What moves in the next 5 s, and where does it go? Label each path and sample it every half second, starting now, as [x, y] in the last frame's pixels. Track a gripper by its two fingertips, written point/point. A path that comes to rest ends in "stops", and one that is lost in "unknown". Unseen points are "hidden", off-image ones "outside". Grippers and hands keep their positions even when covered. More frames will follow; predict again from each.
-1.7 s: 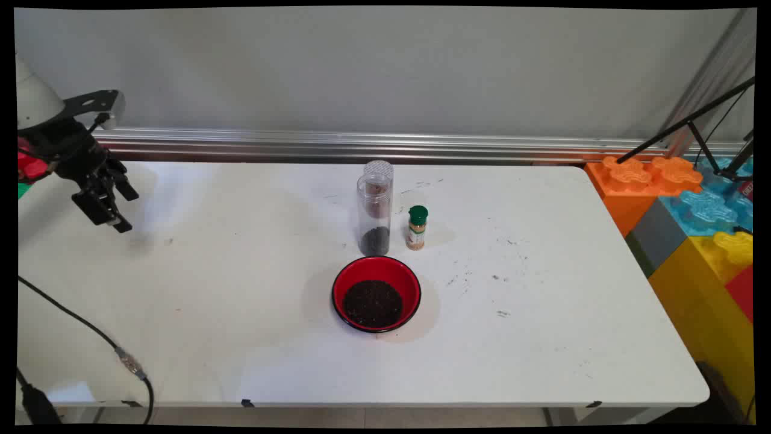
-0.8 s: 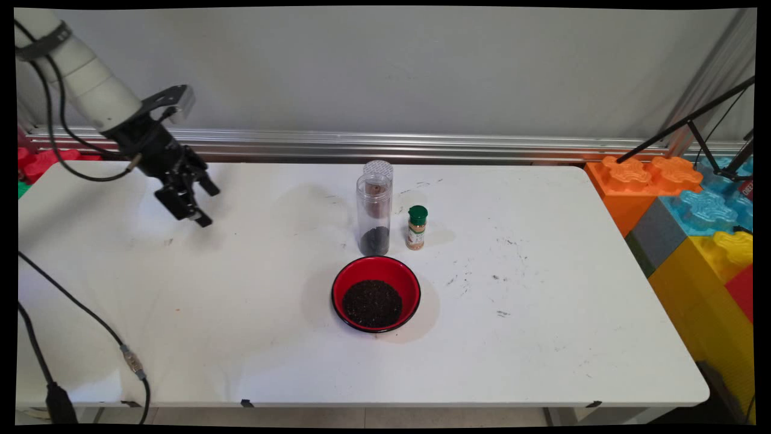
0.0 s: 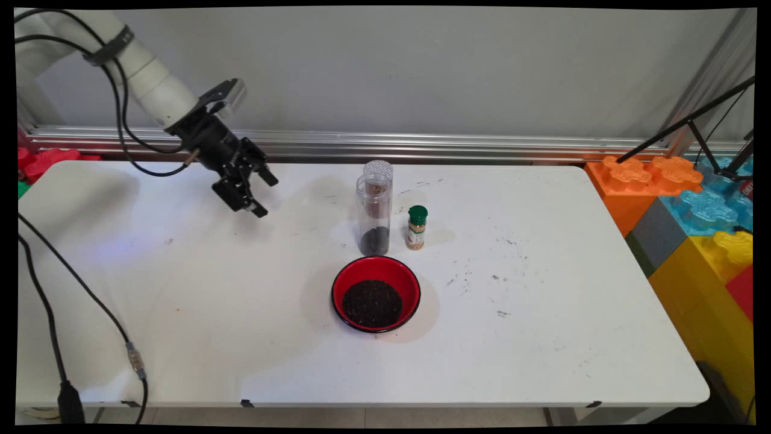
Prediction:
black two-finger gripper: [264, 213]/[275, 183] [292, 213]/[305, 181] [309, 215]/[322, 182] [326, 217]/[338, 183] [342, 218]/[354, 184] [347, 220]/[358, 187] [352, 223]/[363, 189] [357, 224]/[368, 190] [366, 224]/[374, 190] [374, 224]/[381, 190] [380, 223]/[385, 189]

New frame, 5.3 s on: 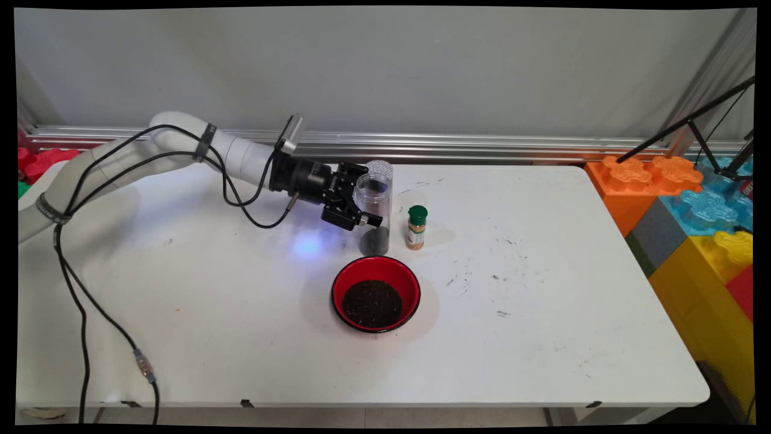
clear plastic bottle: [373, 215] [373, 215] [373, 215] [373, 215] [374, 215] [375, 216] [374, 216] [374, 214] [375, 205] [376, 197] [378, 191]
black two-finger gripper: [382, 222]/[385, 188] [381, 222]/[385, 188] [381, 221]/[384, 186] [382, 221]/[384, 184] [381, 221]/[384, 185] [381, 223]/[384, 187] [381, 223]/[384, 189] [383, 218]/[385, 191] [385, 208]/[386, 180] [387, 199]/[388, 169] [390, 194]/[392, 164]

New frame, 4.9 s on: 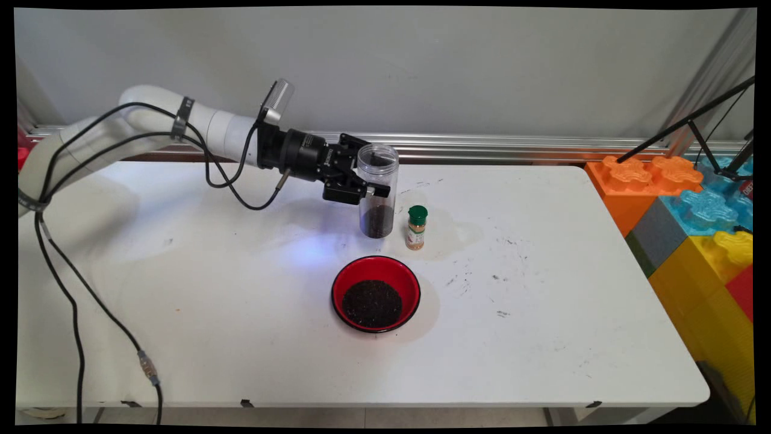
clear plastic bottle: [377, 190] [382, 193] [384, 203] [379, 216] [372, 224] [370, 222] [368, 218] [368, 212] [371, 213] [374, 216] [377, 218]
black two-finger gripper: [389, 192]/[390, 163] [393, 200]/[397, 168] [393, 218]/[401, 184] [381, 243]/[396, 205] [369, 253]/[393, 222] [366, 250]/[392, 224] [364, 243]/[389, 220] [364, 237]/[389, 215] [366, 240]/[392, 219] [369, 244]/[395, 225] [372, 248]/[399, 230]

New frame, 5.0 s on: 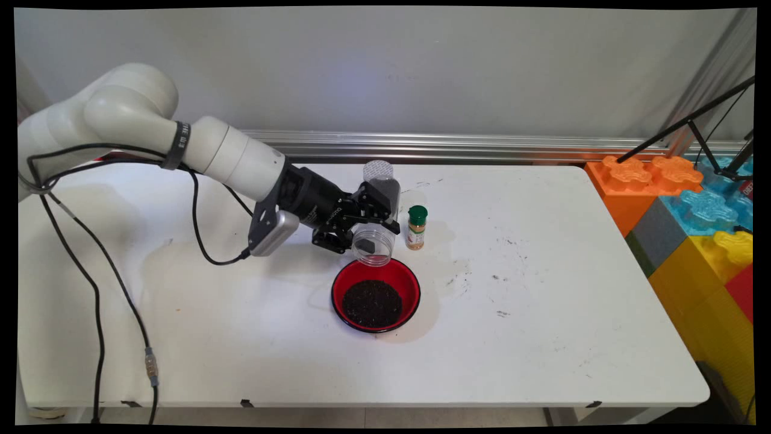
clear plastic bottle: [377, 218] [377, 216] [377, 216] [378, 216] [382, 210] [387, 204] [392, 199] [396, 195] [399, 190] stops
black two-finger gripper: [372, 248]/[399, 230] [373, 246]/[400, 228] [373, 246]/[400, 228] [374, 245]/[401, 229] [377, 240]/[404, 225] [382, 234]/[408, 222] [388, 229]/[413, 219] [391, 225]/[415, 216] [395, 221]/[418, 213] stops

